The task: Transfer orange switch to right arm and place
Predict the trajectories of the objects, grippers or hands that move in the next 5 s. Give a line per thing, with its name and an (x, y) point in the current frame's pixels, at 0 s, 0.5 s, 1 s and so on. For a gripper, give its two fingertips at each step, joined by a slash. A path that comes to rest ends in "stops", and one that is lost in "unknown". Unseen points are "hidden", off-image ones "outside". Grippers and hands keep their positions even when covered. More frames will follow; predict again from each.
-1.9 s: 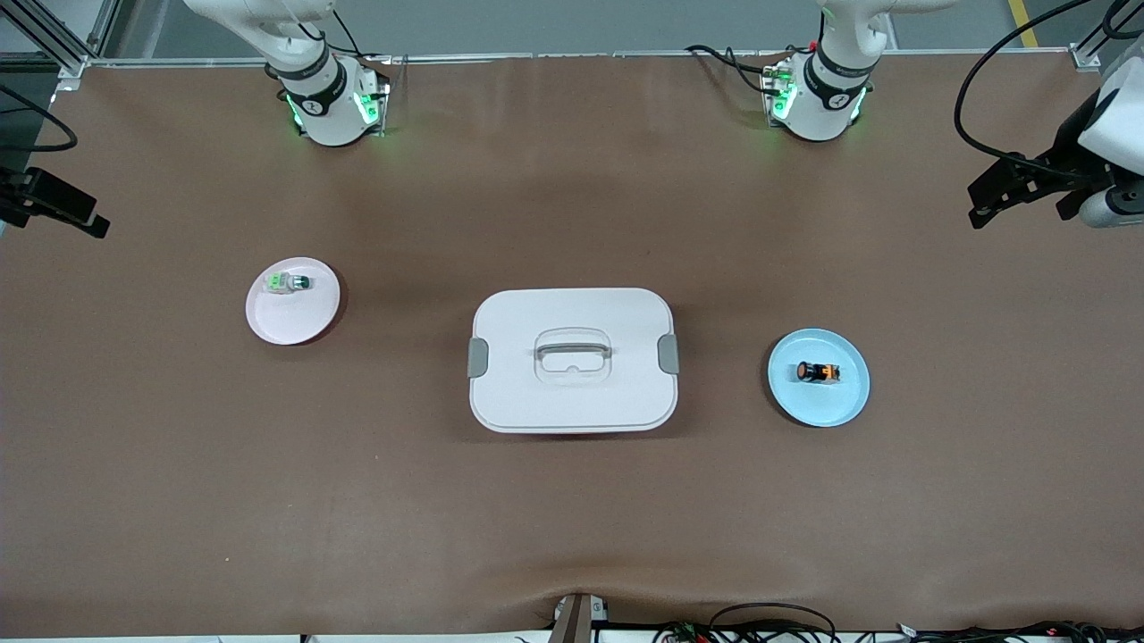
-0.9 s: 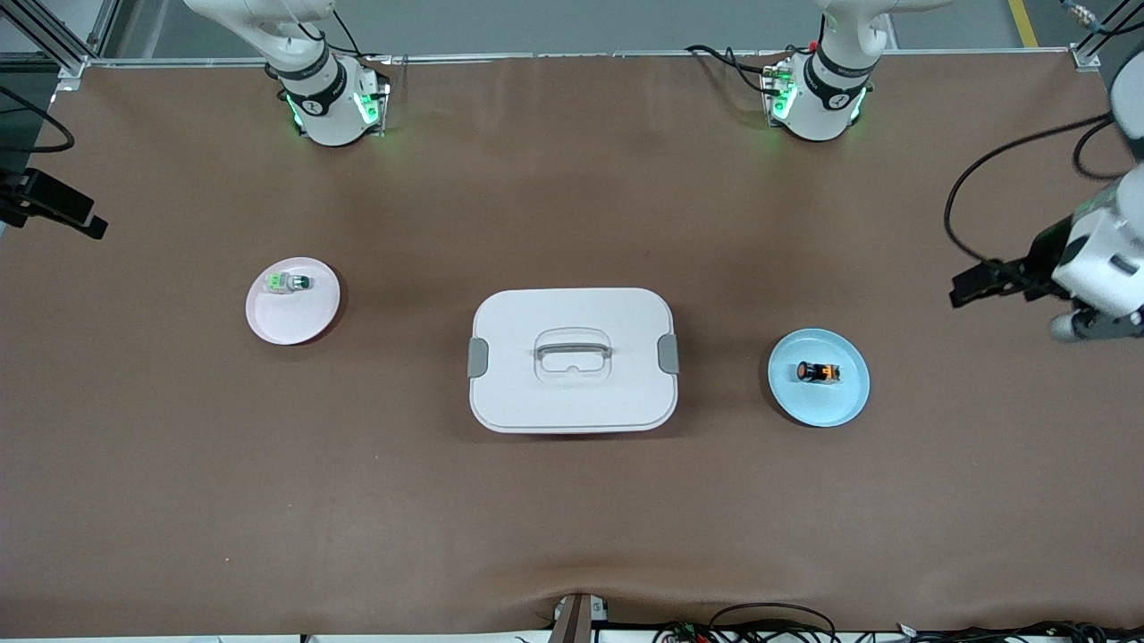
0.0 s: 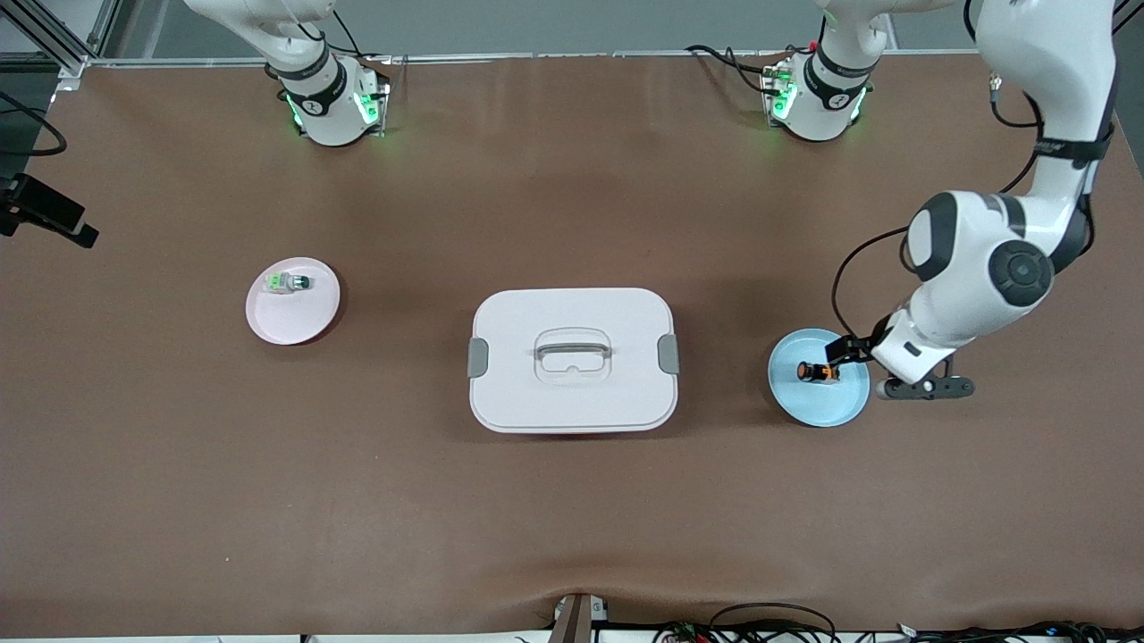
orange and black switch: (819, 372) (819, 372) (819, 372) (819, 372) (827, 380) hidden hidden hidden (530, 284) (488, 282) (474, 280)
robot's left gripper: (832, 364)/(883, 363) (809, 369)/(856, 369) (801, 368)/(847, 367) (802, 370)/(837, 369) (807, 381)/(843, 381) (783, 365)/(823, 359) (708, 353)/(742, 334) (581, 315)/(610, 286) (509, 321)/(523, 283) (474, 315)/(482, 274) (460, 311)/(466, 270)
robot's right gripper: (17, 229)/(91, 240) (18, 228)/(92, 239) (17, 228)/(91, 239) (16, 227)/(90, 238) (15, 227)/(89, 238) (14, 227)/(88, 238) (16, 225)/(90, 234) (79, 235)/(130, 232) (185, 230)/(220, 219) (303, 235)/(337, 221) (390, 248)/(428, 232)

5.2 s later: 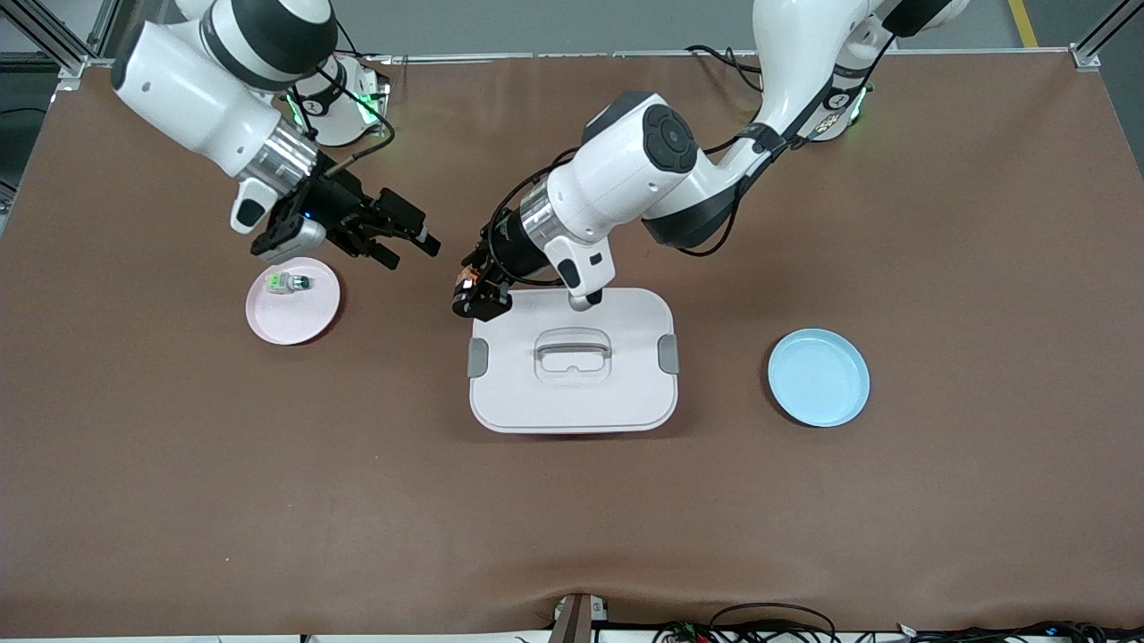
orange and black switch: (468, 279) (467, 279) (465, 279) (465, 279) (465, 279) (468, 285) (473, 307) (452, 307) (394, 302) (340, 293) (300, 287)
robot's left gripper: (458, 310)/(465, 269) (456, 310)/(463, 268) (455, 313)/(461, 271) (455, 314)/(461, 272) (456, 315)/(462, 273) (459, 324)/(467, 268) (490, 336)/(498, 279) (613, 355)/(633, 298) (797, 379)/(837, 332) (937, 381)/(996, 350) (1014, 351)/(1085, 327)
robot's right gripper: (398, 264)/(437, 251) (415, 280)/(453, 272) (448, 279)/(486, 273) (466, 282)/(485, 280) (467, 283)/(485, 281) (473, 282)/(491, 279) (471, 295)/(491, 290) (432, 296)/(455, 286) (368, 301)/(388, 284) (310, 297)/(326, 277) (270, 298)/(283, 278)

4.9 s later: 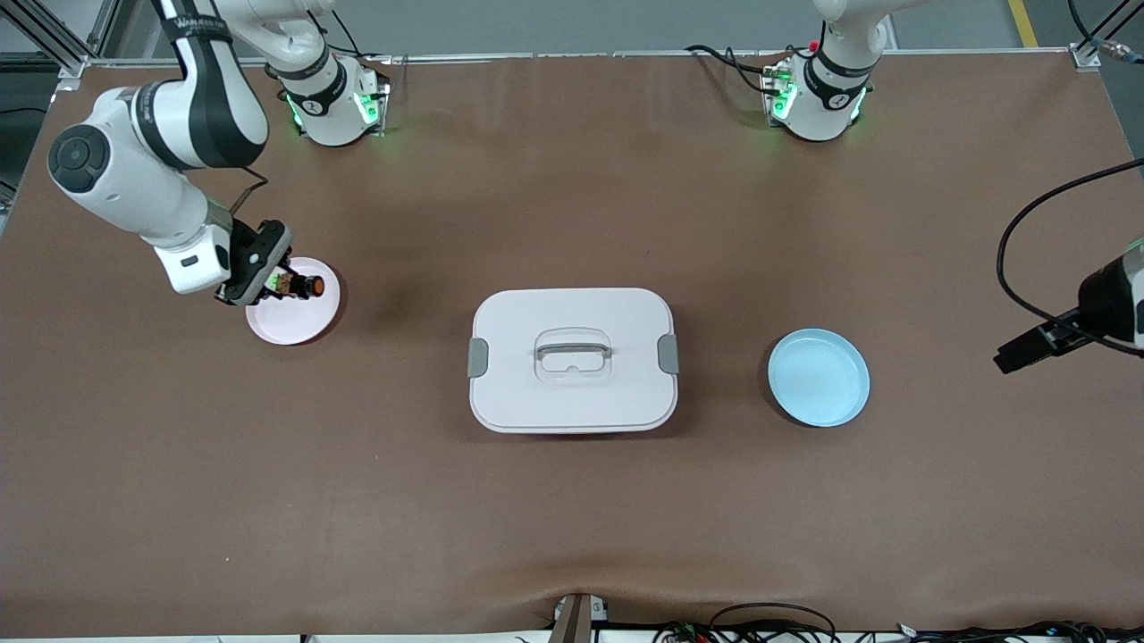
orange and black switch: (304, 286) (292, 289) (282, 294) (285, 298) (290, 302) (295, 306) stops
robot's left gripper: (1005, 363)/(1072, 336) (1021, 294)/(1098, 278) (1001, 241)/(1076, 229) (978, 237)/(1054, 226) (978, 238)/(1054, 228) (974, 248)/(1048, 238) stops
robot's right gripper: (277, 296)/(290, 275) (266, 301)/(279, 282) (258, 301)/(272, 284) (262, 306)/(275, 290) (266, 310)/(279, 294) (272, 312)/(285, 296) (279, 313)/(291, 297) (265, 315)/(290, 283) (207, 311)/(238, 269) (153, 300)/(203, 272) (75, 284)/(142, 270)

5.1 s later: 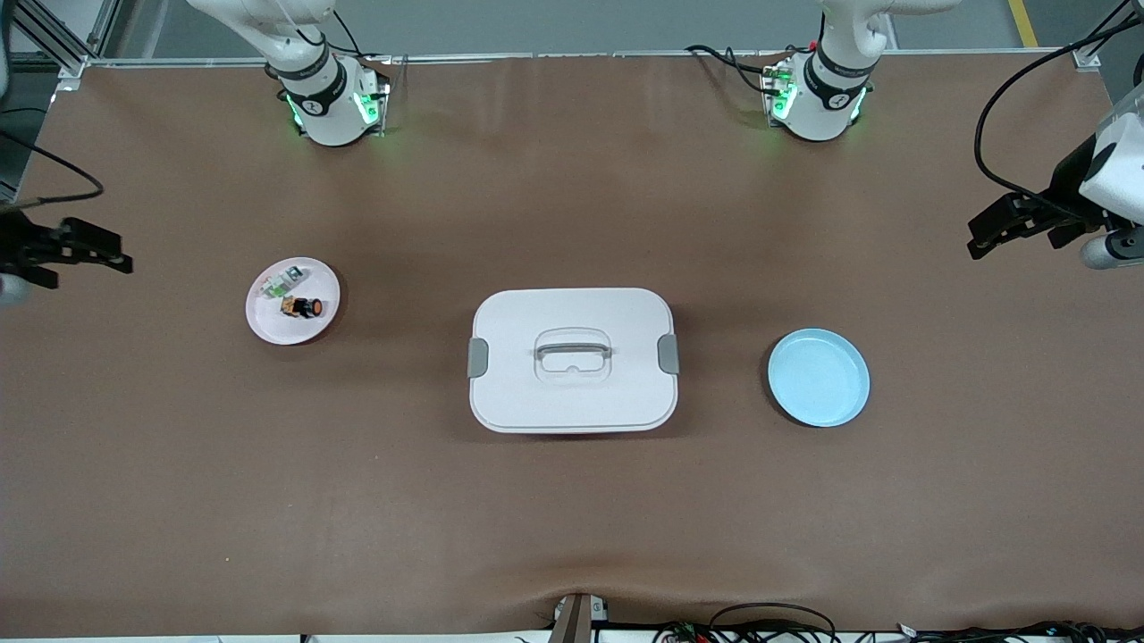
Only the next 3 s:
robot's left gripper: (975, 253)/(1049, 242) (975, 252)/(1049, 242) (977, 241)/(1051, 231) (979, 240)/(1054, 230) (982, 240)/(1058, 229) (975, 239)/(1052, 230) (930, 226)/(1006, 222)
robot's right gripper: (58, 281)/(127, 267) (46, 273)/(119, 263) (48, 264)/(120, 260) (40, 248)/(114, 244) (38, 229)/(112, 227) (34, 213)/(107, 212) (20, 210)/(96, 209)

